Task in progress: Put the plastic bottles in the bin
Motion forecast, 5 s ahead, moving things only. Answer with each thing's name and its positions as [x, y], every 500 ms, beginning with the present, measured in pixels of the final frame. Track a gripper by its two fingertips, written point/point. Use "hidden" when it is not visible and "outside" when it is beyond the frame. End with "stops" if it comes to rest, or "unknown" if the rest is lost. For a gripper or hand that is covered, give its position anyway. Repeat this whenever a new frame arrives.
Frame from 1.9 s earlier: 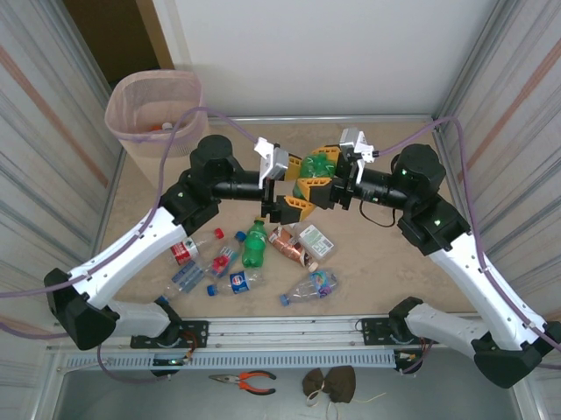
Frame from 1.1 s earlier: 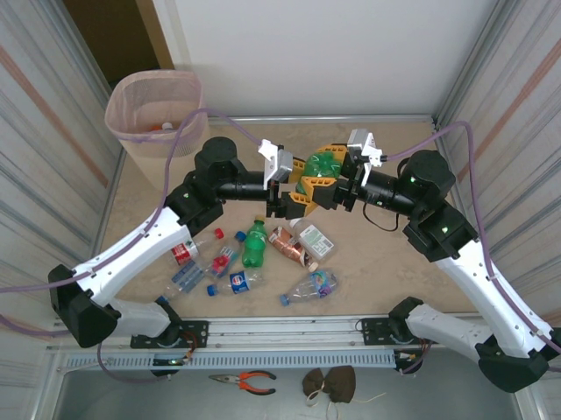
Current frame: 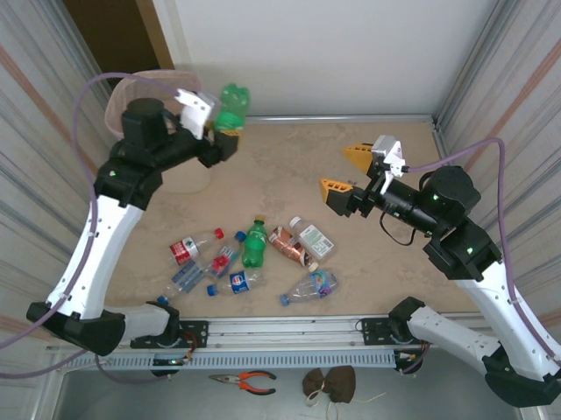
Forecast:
green plastic bottle: [231, 115] [178, 101] [147, 97] [148, 109] [149, 122] [151, 124] stops
clear bottle with white cap: [313, 239] [313, 239] [313, 239] [313, 239] [313, 239] [313, 239] [313, 239] [313, 239] [312, 236] [315, 233] [320, 220]
robot's left gripper: [223, 120]/[240, 134] [142, 92]/[163, 97] [127, 109]/[147, 110] [130, 118]/[152, 119] [127, 109]/[151, 108] [141, 106]/[164, 108] [184, 151]/[203, 156] [195, 168]/[212, 172] [196, 167]/[213, 172] [196, 167]/[213, 172] [206, 165]/[222, 171]
robot's right gripper: [323, 179]/[344, 152] [317, 177]/[337, 153] [313, 180]/[332, 156] [311, 183]/[330, 160] [312, 184]/[332, 162] [309, 202]/[328, 187] [311, 232]/[329, 221] [309, 247]/[327, 235] [302, 241]/[321, 229] [300, 230]/[316, 220] [307, 217]/[322, 208]

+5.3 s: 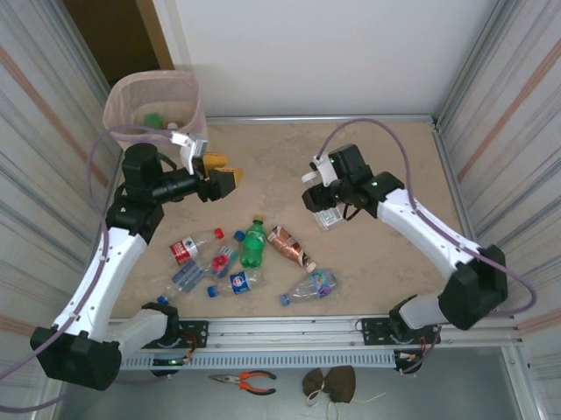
clear bottle with white cap: [323, 203] [316, 175] [307, 178] [294, 181] [293, 183] [267, 142] [190, 102] [164, 91] [172, 107] [176, 115] [180, 123]
robot's left gripper: [228, 161]/[241, 173] [268, 160]/[273, 185] [297, 169]/[293, 205] [306, 179]/[301, 208] [304, 181]/[300, 208] [268, 145]/[277, 165] [187, 110]/[206, 117] [157, 99]/[177, 102] [164, 118]/[182, 120] [161, 119]/[184, 121] [157, 106]/[180, 108]
robot's right gripper: [308, 198]/[325, 188] [308, 171]/[323, 156] [303, 180]/[313, 155] [292, 187]/[299, 159] [291, 190]/[299, 157] [312, 186]/[330, 150] [312, 185]/[332, 152] [309, 185]/[329, 153] stops

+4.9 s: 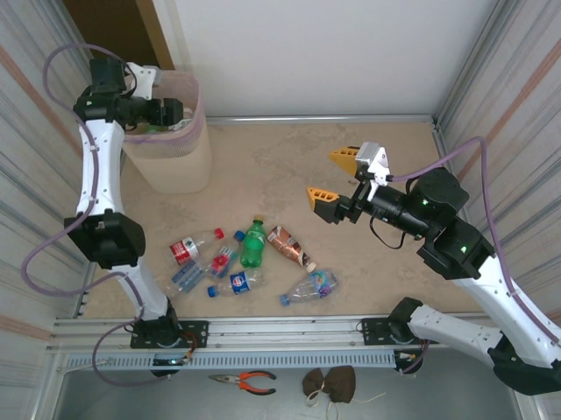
clear bottle with red label and red cap: [193, 247] [193, 247] [193, 247] [193, 247] [193, 247] [193, 247] [191, 245] [190, 224] [186, 184] [167, 133] [154, 113]
robot's left gripper: [157, 108]/[180, 110] [182, 130]/[203, 137] [200, 201]/[217, 215] [204, 222]/[217, 234] [211, 227]/[222, 237] [216, 226]/[223, 234] [215, 228]/[221, 234] [212, 204]/[218, 211] [209, 151]/[217, 158] [175, 90]/[186, 97] [137, 46]/[150, 52]
robot's right gripper: [310, 187]/[330, 156] [309, 194]/[329, 167] [311, 199]/[331, 172] [309, 202]/[330, 175] [308, 205]/[328, 179] [313, 206]/[334, 181] [317, 203]/[338, 179] [317, 203]/[337, 180] [318, 202]/[337, 179] [319, 198]/[339, 175] [315, 198]/[335, 175]

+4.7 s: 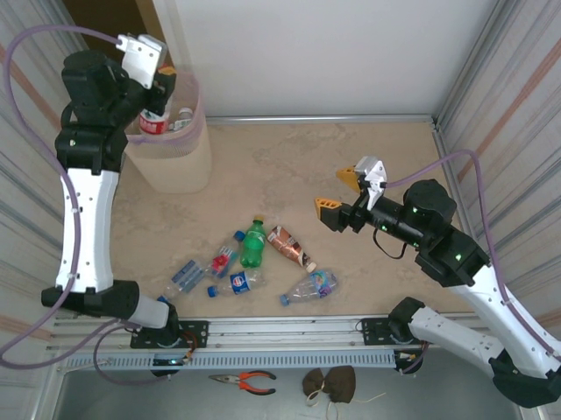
clear bottle with red label and red cap: [157, 111] [153, 114] [148, 116] [152, 121] [159, 123] [160, 123] hidden [160, 123] stops
robot's left gripper: [157, 63]/[170, 70] [132, 55]/[144, 60] [139, 84]/[150, 87] [142, 105]/[156, 107] [141, 101]/[161, 103] [147, 91]/[168, 94] [190, 123]/[208, 130] [219, 187]/[234, 196] [201, 217]/[217, 227] [183, 237]/[205, 226] [185, 285]/[200, 254]
robot's right gripper: [317, 198]/[337, 175] [314, 198]/[334, 175] [309, 198]/[329, 175] [311, 198]/[331, 177] [310, 198]/[330, 178] [310, 198]/[329, 179] [310, 202]/[329, 186] [312, 205]/[332, 190] [315, 207]/[335, 191] [316, 211]/[336, 195] [317, 216]/[337, 199]

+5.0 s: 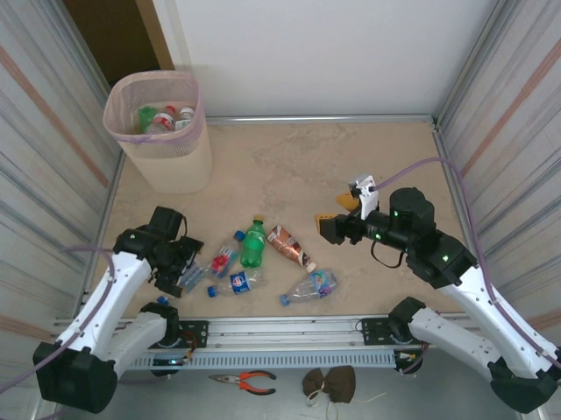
clear water bottle with pale blue label: [184, 280] [181, 276] [178, 273] [176, 268] [173, 259] [167, 228] [158, 174] [150, 119] [149, 79] [177, 101] [180, 112]
robot's left gripper: [185, 286]/[199, 255] [193, 284]/[197, 252] [186, 281]/[187, 250] [183, 277]/[184, 256] [181, 268]/[182, 250] [169, 236]/[174, 222] [156, 185]/[167, 179] [142, 116]/[155, 115] [139, 88]/[152, 88] [169, 111]/[179, 111] [177, 126]/[189, 126]
robot's right gripper: [317, 216]/[337, 199] [319, 215]/[338, 199] [317, 215]/[337, 200] [317, 215]/[336, 200] [318, 215]/[337, 200] [319, 213]/[338, 198] [317, 210]/[337, 195] [316, 206]/[336, 190] stops

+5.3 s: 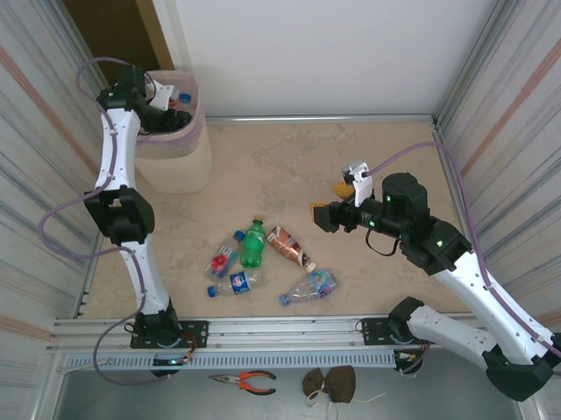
brown coffee bottle: [290, 248] [290, 248] [290, 248] [290, 248] [290, 249] [293, 245] [296, 242] [297, 220] [288, 213] [274, 216] [271, 216]
robot's left gripper: [175, 128]/[192, 128] [167, 113]/[187, 114] [171, 111]/[189, 111] [186, 134]/[201, 134] [189, 140]/[203, 140] [189, 140]/[204, 140] [189, 140]/[204, 140] [200, 145]/[213, 145] [230, 163]/[239, 165] [263, 186]/[269, 191] [275, 200]/[281, 206]
robot's right gripper: [312, 204]/[332, 189] [307, 201]/[327, 186] [297, 207]/[316, 194] [286, 232]/[303, 218] [273, 244]/[289, 229] [272, 247]/[285, 235] [279, 237]/[289, 228] [279, 216]/[287, 203] [268, 230]/[263, 214] [262, 235]/[250, 228] [260, 236]/[248, 230]

